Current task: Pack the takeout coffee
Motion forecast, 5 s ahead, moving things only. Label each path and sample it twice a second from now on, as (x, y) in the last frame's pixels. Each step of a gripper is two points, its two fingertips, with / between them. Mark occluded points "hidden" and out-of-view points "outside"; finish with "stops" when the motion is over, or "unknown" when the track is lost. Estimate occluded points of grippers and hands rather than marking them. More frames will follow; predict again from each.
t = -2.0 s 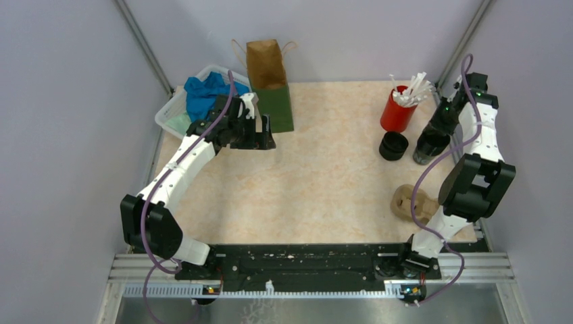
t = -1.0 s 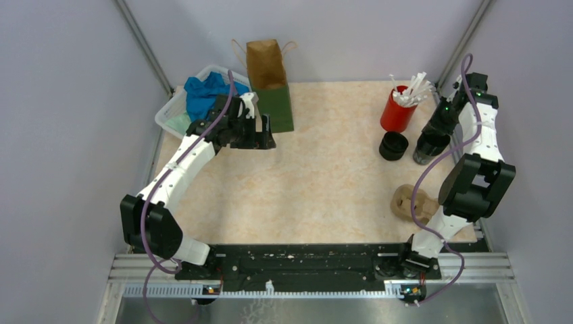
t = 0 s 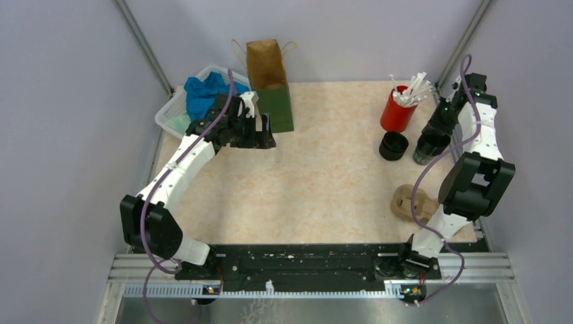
dark coffee cup: (431, 146) (432, 147) (432, 147) (432, 146) (435, 142) (442, 131) (408, 126) (348, 154) (323, 177) stops
robot's left gripper: (252, 144)/(275, 144) (252, 144)/(275, 144) (253, 143)/(276, 144) (253, 142)/(276, 143) (254, 143)/(276, 143) (256, 141)/(278, 141) (256, 137)/(278, 136) (239, 146)/(263, 144) (238, 151)/(262, 149) (239, 151)/(264, 150) (243, 153)/(267, 151)
robot's right gripper: (423, 132)/(425, 133) (424, 133)/(425, 133) (427, 133)/(427, 133) (429, 128)/(430, 128) (434, 127)/(434, 127) (442, 122)/(443, 122) (424, 107)/(425, 107) (330, 156)/(330, 156) (315, 175)/(316, 174) (323, 157)/(335, 151) (376, 139)/(392, 138)

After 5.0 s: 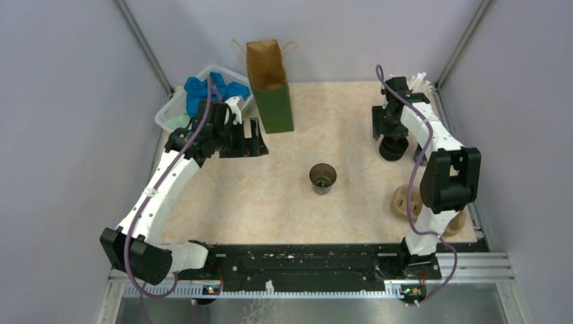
black cup lid: (394, 143) (394, 143) (394, 143) (394, 140) (394, 138) (371, 140) (347, 144) (347, 143) (347, 143) (347, 143) (344, 147)
robot's left gripper: (243, 153)/(267, 151) (246, 150)/(270, 148) (246, 150)/(270, 148) (246, 150)/(269, 148) (250, 149)/(273, 147) (278, 161)/(292, 150) (319, 161)/(331, 151) (335, 152)/(345, 140) (339, 150)/(349, 138) stops
robot's right gripper: (376, 139)/(393, 138) (378, 140)/(388, 139) (380, 138)/(386, 138) (383, 138)/(386, 138) (388, 129)/(390, 129) (355, 136)/(356, 138) (354, 133)/(353, 134) stops

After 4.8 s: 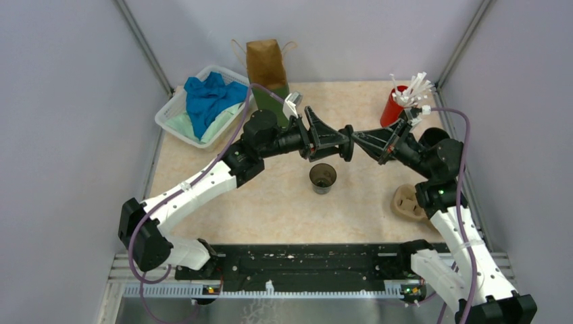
black cup lid: (346, 143) (338, 154) (329, 164) (322, 173) stops
robot's left gripper: (340, 148)/(348, 138) (333, 145)/(345, 137) (316, 150)/(337, 154) (312, 162)/(329, 173) (316, 165)/(333, 176) (316, 164)/(333, 176) (314, 167)/(331, 178) (314, 168)/(331, 180) (314, 162)/(336, 176) (281, 169)/(295, 166) (298, 175)/(308, 170)
robot's right gripper: (352, 133)/(351, 134) (355, 130)/(354, 144) (375, 141)/(399, 147) (376, 146)/(404, 149) (377, 149)/(404, 152) (376, 151)/(404, 154) (376, 150)/(404, 153) (376, 150)/(404, 153) (375, 152)/(402, 155) (346, 165)/(358, 170) (336, 173)/(342, 178)

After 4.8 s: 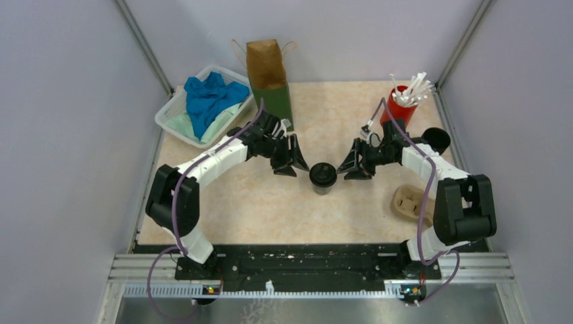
robot's right gripper: (336, 172)/(344, 177) (334, 175)/(339, 179) (333, 176)/(337, 179) (333, 176)/(337, 179) (335, 177)/(339, 180) (335, 178)/(338, 180) (332, 171)/(335, 173) (330, 172)/(332, 174) (331, 171)/(335, 174) (332, 168)/(340, 172) (327, 166)/(340, 174)

